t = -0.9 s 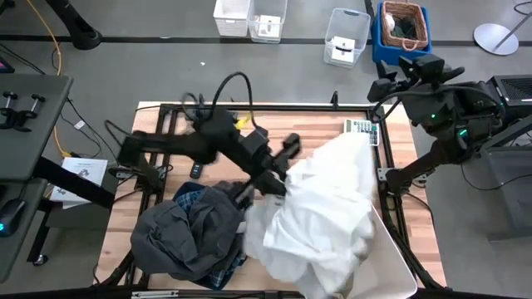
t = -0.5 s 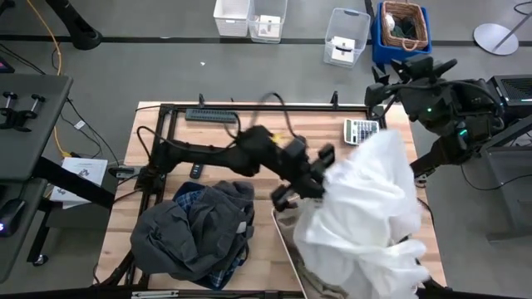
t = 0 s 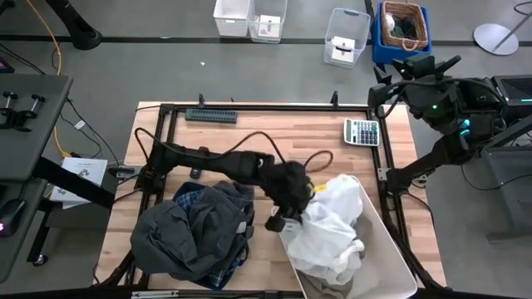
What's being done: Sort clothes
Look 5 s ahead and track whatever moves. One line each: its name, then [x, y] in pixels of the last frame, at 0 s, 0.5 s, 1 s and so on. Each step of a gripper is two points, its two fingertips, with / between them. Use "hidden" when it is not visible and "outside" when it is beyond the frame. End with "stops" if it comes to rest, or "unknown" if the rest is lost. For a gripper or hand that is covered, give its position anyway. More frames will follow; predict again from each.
white shirt: [326, 229] [312, 206] [316, 187] [317, 178] stops
white plastic bin: [343, 248] [327, 223] [330, 201] [332, 191] stops
beige garment: [326, 266] [316, 239] [320, 219] [322, 209] stops
dark gray garment: [192, 232] [192, 232] [192, 232] [192, 232] [192, 232] [196, 229] [213, 214] [228, 193] stops
blue plaid garment: [206, 240] [206, 240] [206, 240] [206, 240] [206, 240] [209, 237] [223, 220] [239, 198] stops
robot's left gripper: [307, 219]/[306, 221] [291, 176]/[290, 177] [297, 150]/[296, 153] [294, 144]/[293, 156] [227, 163]/[227, 163] [199, 224]/[199, 224] [223, 205]/[223, 205] [232, 192]/[232, 192] [206, 151]/[206, 151] [204, 159]/[204, 159] [206, 160]/[206, 160]
robot's right gripper: [375, 68]/[390, 62] [375, 68]/[390, 62] [375, 67]/[390, 63] [375, 67]/[390, 63] [373, 69]/[389, 63] [373, 70]/[388, 63] [372, 70]/[388, 64] [367, 72]/[382, 66] [363, 78]/[373, 73] [354, 97]/[354, 97] [365, 136]/[365, 136]

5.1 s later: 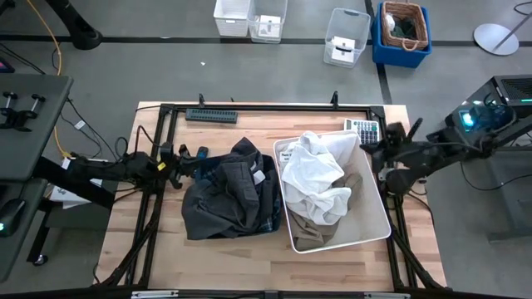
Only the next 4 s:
robot's right gripper: [361, 144]/[361, 144] [356, 156]/[356, 156] [355, 164]/[355, 164] [345, 168]/[345, 168] [360, 160]/[360, 160] [357, 162]/[357, 162] [346, 167]/[346, 167] stops

